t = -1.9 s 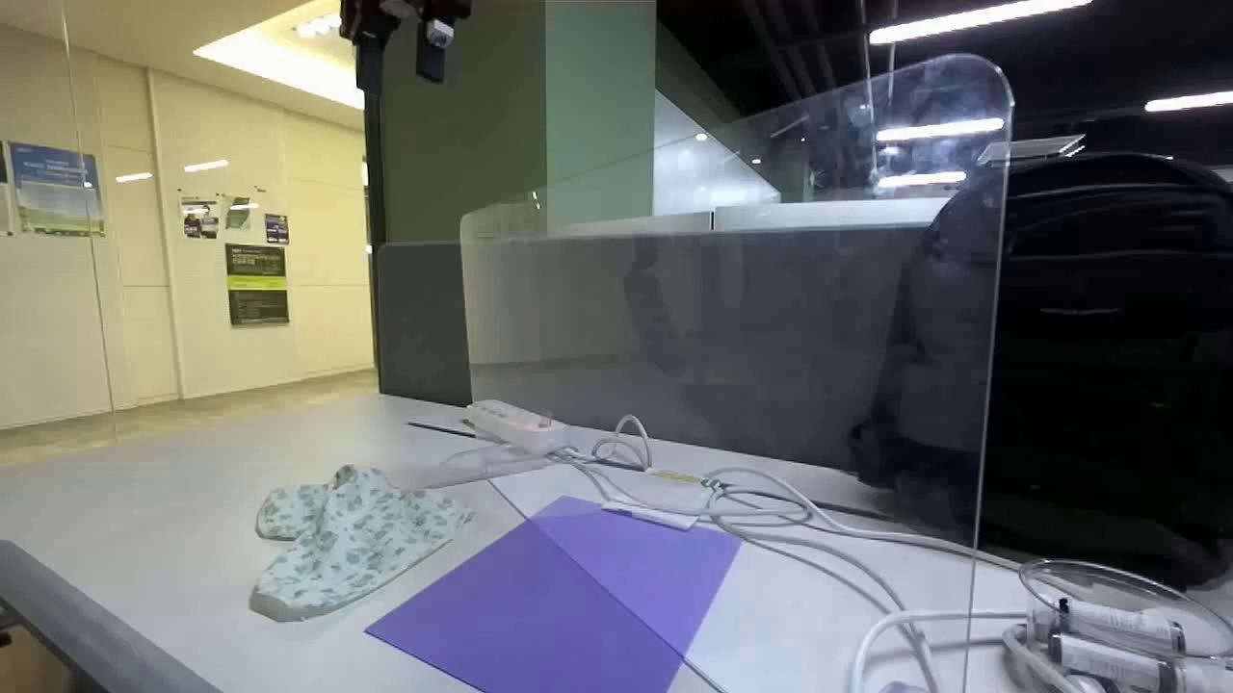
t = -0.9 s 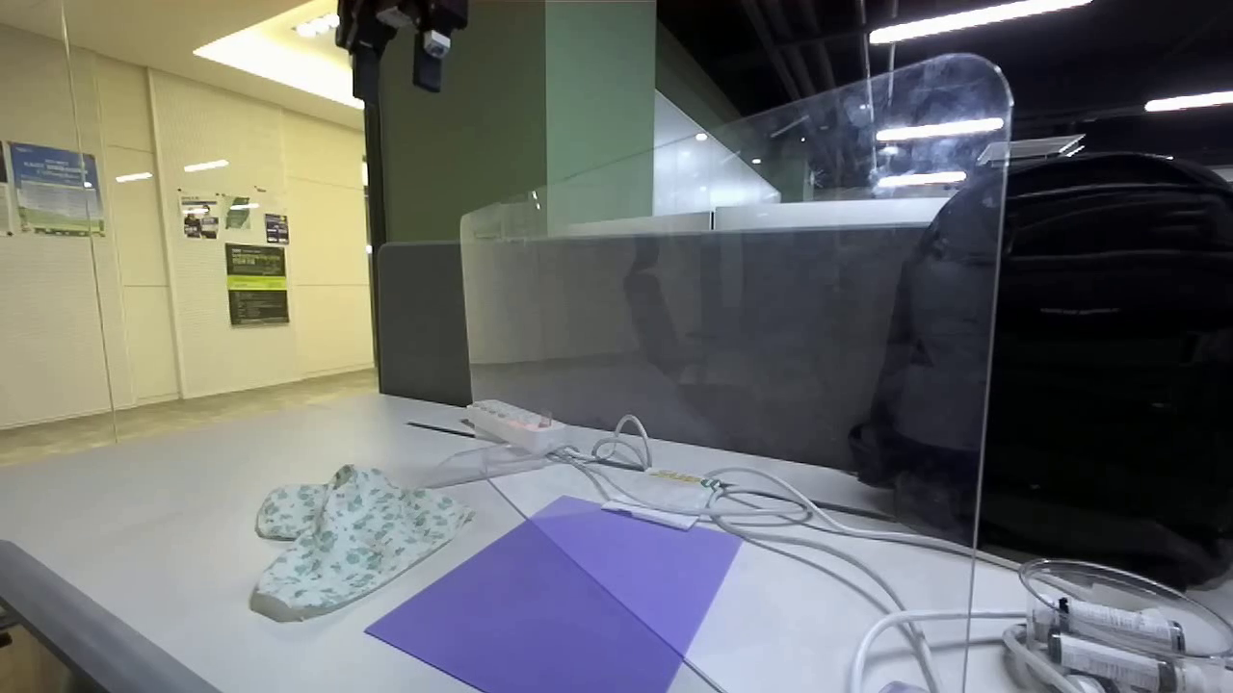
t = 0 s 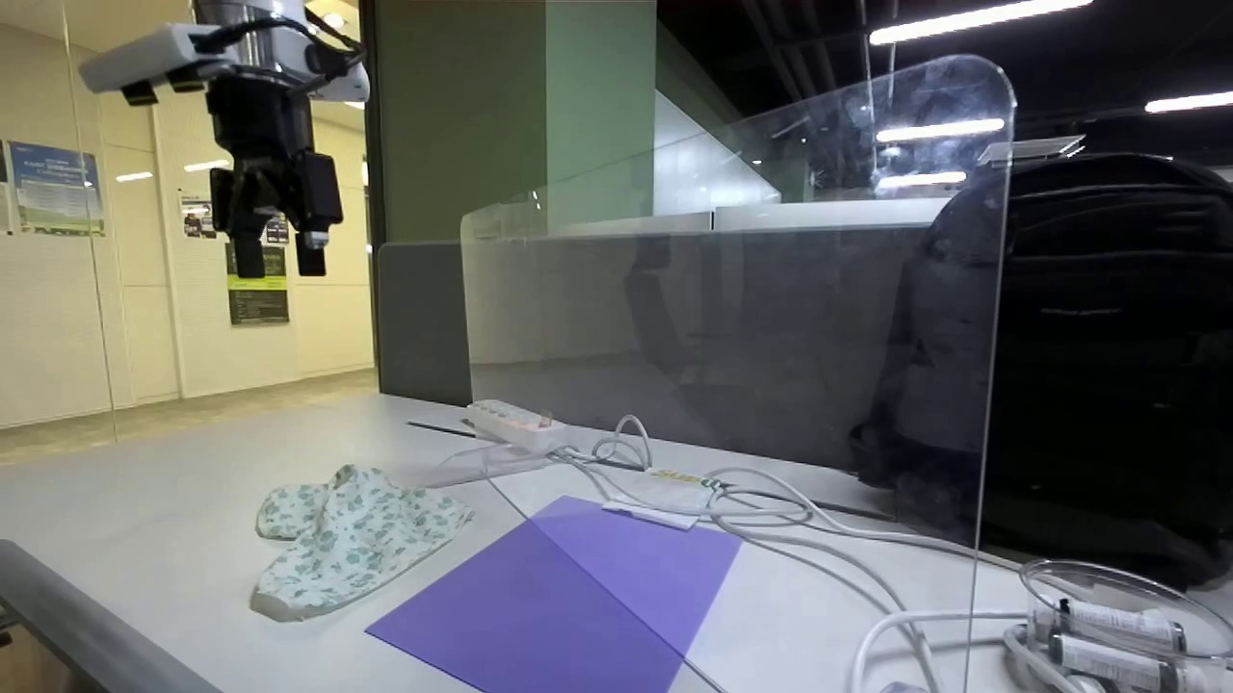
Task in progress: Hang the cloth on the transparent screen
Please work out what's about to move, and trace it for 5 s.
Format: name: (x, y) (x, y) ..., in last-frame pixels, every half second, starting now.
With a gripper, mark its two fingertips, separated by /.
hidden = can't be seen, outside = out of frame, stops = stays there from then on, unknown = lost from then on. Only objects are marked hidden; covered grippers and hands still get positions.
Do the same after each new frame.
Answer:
green floral cloth: (353, 539) (353, 539) (353, 539) (353, 539) (353, 539) (353, 539) (353, 539) (353, 539) (348, 541) (329, 529) (270, 458)
gripper: (313, 275)/(255, 277) (320, 274)/(260, 278) (348, 323)/(279, 331) (359, 410)/(288, 414) (369, 451)/(301, 451) (371, 452)/(303, 452) (384, 462)/(315, 467) (361, 489)/(304, 491) (351, 502)/(329, 503) (296, 498)/(295, 498) (286, 377)/(286, 377)

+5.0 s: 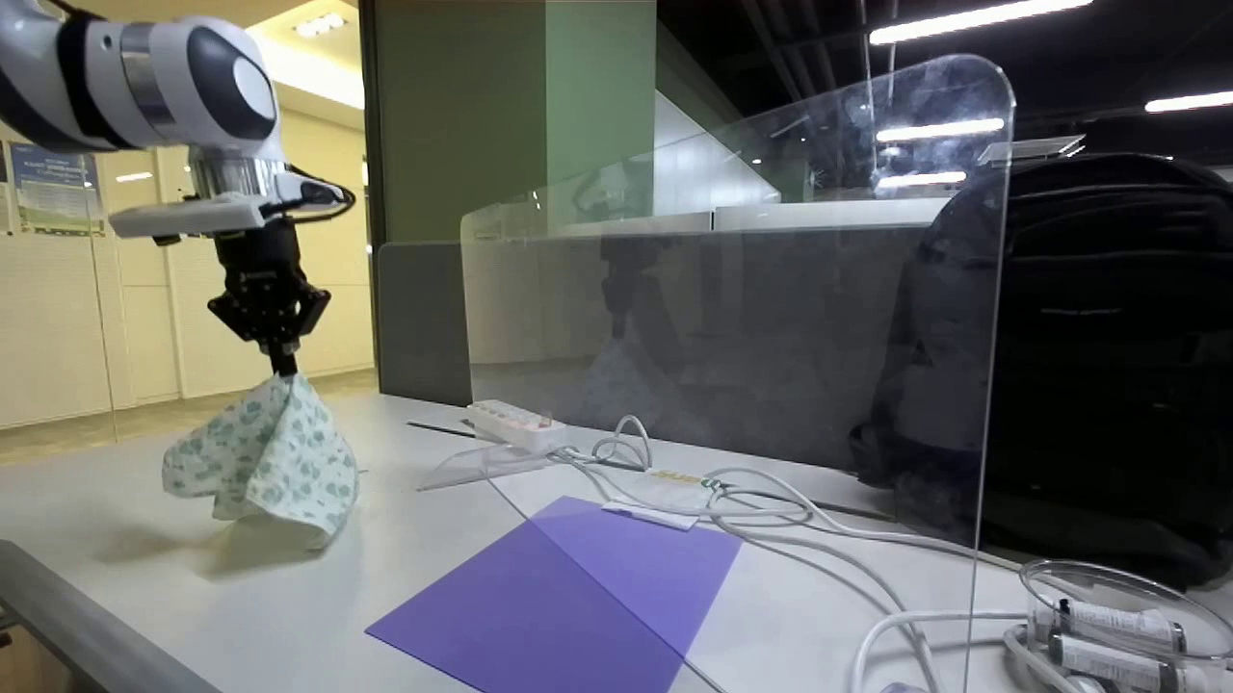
green floral cloth: (270, 458) (295, 344) (303, 324) (350, 243) (403, 156) (421, 143) (423, 160) (450, 162) (486, 158) (518, 160) (507, 167)
gripper: (286, 377)/(286, 377) (292, 229)/(291, 230) (298, 227)/(298, 228) (347, 159)/(347, 159) (402, 53)/(402, 53) (418, 31)/(418, 31) (411, 58)/(410, 58) (452, 52)/(452, 52) (488, 57)/(487, 57) (515, 53)/(515, 54) (509, 62)/(508, 62)

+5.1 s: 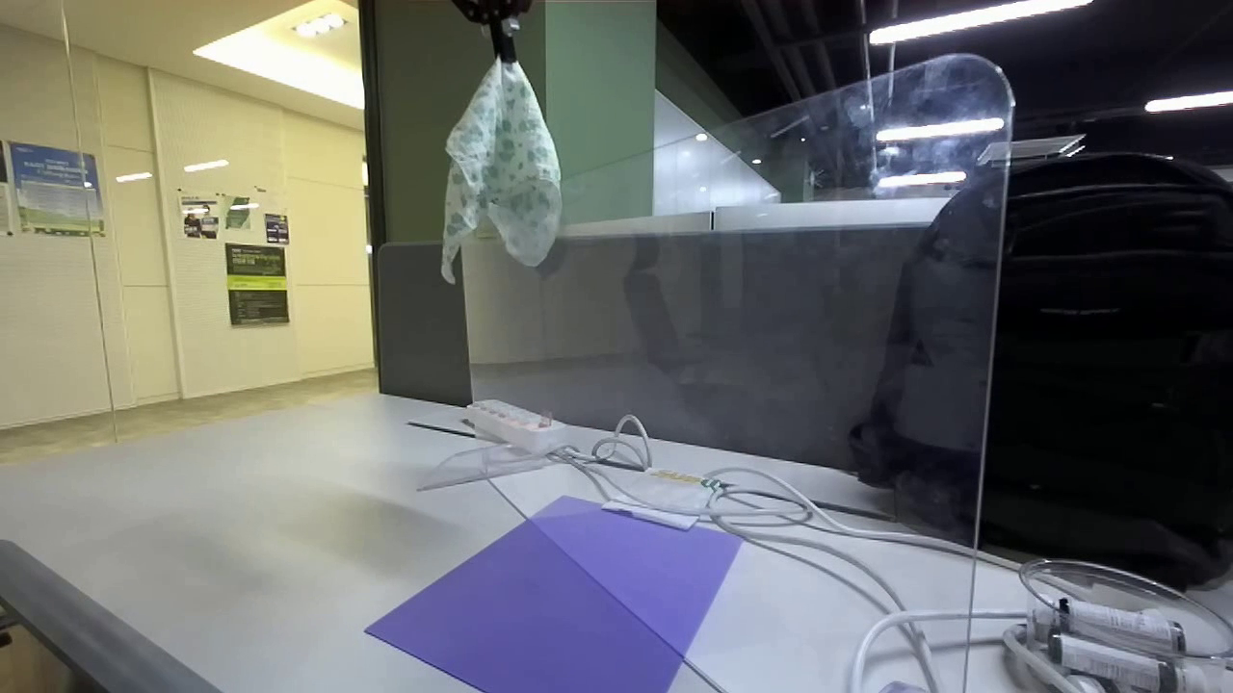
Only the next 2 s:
green floral cloth: (505, 167) (511, 179) (514, 193) (512, 208) (511, 218)
gripper: (508, 64)/(507, 64) (523, 83)/(522, 83) (523, 91)/(522, 91) (522, 123)/(522, 123) (536, 122)/(503, 131)

